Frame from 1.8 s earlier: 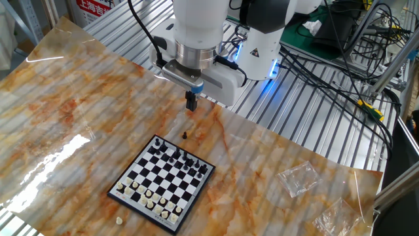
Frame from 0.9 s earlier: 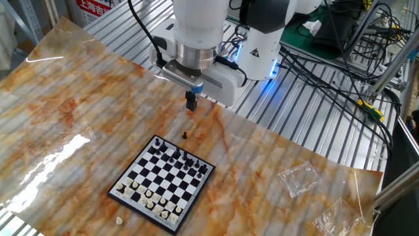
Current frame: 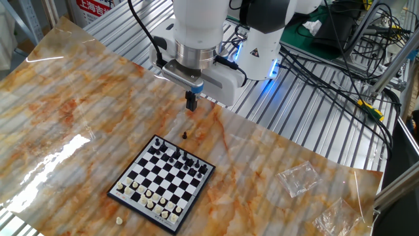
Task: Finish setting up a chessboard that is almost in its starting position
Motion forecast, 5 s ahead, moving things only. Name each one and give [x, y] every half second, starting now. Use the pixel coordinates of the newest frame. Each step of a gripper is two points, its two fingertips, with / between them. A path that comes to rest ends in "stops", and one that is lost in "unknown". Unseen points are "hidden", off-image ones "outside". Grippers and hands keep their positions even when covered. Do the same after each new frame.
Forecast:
gripper: [191, 108]/[191, 108] [191, 108]/[191, 108] [191, 108]/[191, 108] [192, 110]/[192, 110] [191, 116]/[191, 116] stops

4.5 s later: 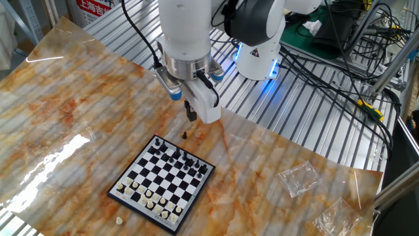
gripper: [191, 119]/[191, 119] [191, 118]/[191, 118] [192, 118]/[192, 118] [191, 118]/[191, 118] [186, 118]/[186, 118] [187, 120]/[187, 120] [188, 124]/[188, 124] [186, 126]/[186, 126] [185, 128]/[185, 128] stops

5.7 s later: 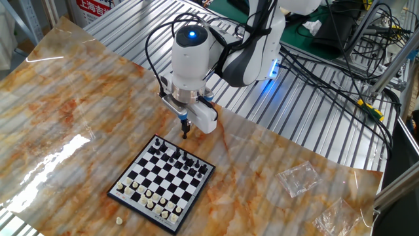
gripper: [186, 131]/[186, 131] [186, 131]/[186, 131] [186, 131]/[186, 131] [186, 131]/[186, 131] [186, 131]/[186, 131] [177, 124]/[194, 140] stops

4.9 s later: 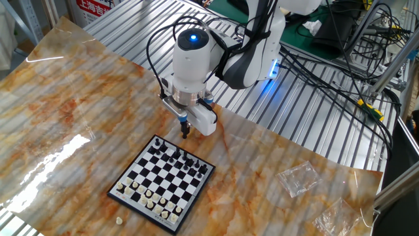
gripper: [177, 124]/[194, 141] [185, 132]/[185, 132] [186, 131]/[186, 131] [185, 129]/[185, 129] [182, 130]/[182, 130] [178, 133]/[178, 133] [175, 137]/[175, 137] [174, 140]/[174, 140] [172, 143]/[172, 143] stops

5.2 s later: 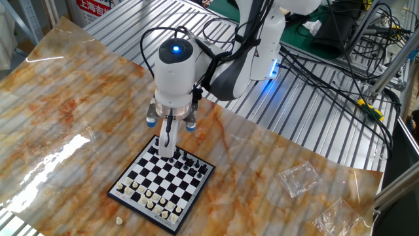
gripper: [171, 147]/[171, 147] [171, 147]/[171, 147] [171, 147]/[171, 147] [170, 147]/[170, 147] [171, 147]/[171, 147] [171, 147]/[171, 147] [171, 147]/[171, 147] [171, 147]/[171, 147] [174, 135]/[168, 158] [172, 130]/[170, 154] [170, 129]/[171, 152]

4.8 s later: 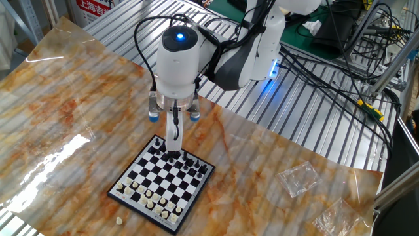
gripper: [170, 129]/[171, 153] [169, 128]/[172, 152] [165, 128]/[171, 151] [159, 128]/[170, 151] [152, 128]/[167, 150] [152, 129]/[168, 150] [152, 129]/[169, 150] [153, 129]/[170, 150] [153, 129]/[170, 149] [153, 129]/[170, 150] [148, 136]/[165, 158]

